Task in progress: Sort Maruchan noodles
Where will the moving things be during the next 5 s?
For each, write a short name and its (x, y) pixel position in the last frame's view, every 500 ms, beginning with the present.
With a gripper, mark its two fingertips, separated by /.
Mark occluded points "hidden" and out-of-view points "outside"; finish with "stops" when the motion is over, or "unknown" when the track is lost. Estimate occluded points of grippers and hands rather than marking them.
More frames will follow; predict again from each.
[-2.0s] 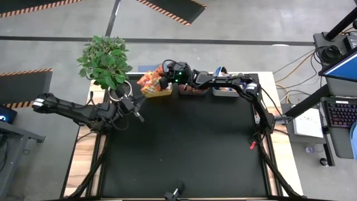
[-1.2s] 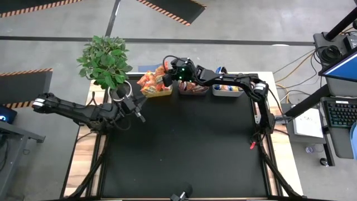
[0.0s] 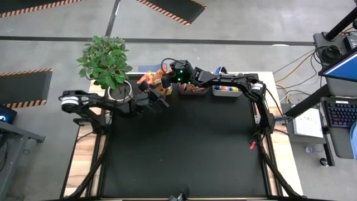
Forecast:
left gripper: (167, 100)/(166, 97) (169, 100)/(167, 96) (167, 97)/(162, 88) (166, 95)/(157, 82) (165, 94)/(156, 82) (165, 94)/(155, 82) (165, 94)/(150, 84) (164, 95)/(150, 84) (163, 93)/(156, 83) (162, 88)/(159, 80) (169, 87)/(166, 83)
right gripper: (164, 75)/(165, 72) (164, 75)/(164, 72) (163, 74)/(163, 71) (160, 71)/(161, 68) (160, 71)/(161, 69) (160, 73)/(161, 71) (161, 74)/(163, 71) (167, 72)/(168, 68) (179, 79)/(181, 75) (188, 91)/(189, 87) (191, 91)/(192, 88)

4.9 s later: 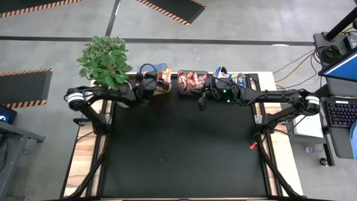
left gripper: (168, 87)/(166, 83) (171, 87)/(169, 83) (170, 89)/(168, 86) (168, 93)/(166, 90) (166, 97)/(165, 94) (154, 101)/(153, 98) (146, 104)/(145, 100) (143, 104)/(141, 101) (139, 104)/(138, 101) (139, 106)/(138, 103) (141, 108)/(139, 104)
right gripper: (191, 91)/(192, 88) (191, 91)/(192, 89) (194, 93)/(195, 91) (196, 95)/(197, 93) (199, 97)/(200, 94) (208, 100)/(209, 98) (216, 103)/(216, 100) (221, 104)/(222, 102) (227, 105)/(228, 103) (229, 107)/(229, 105) (227, 109)/(228, 107)

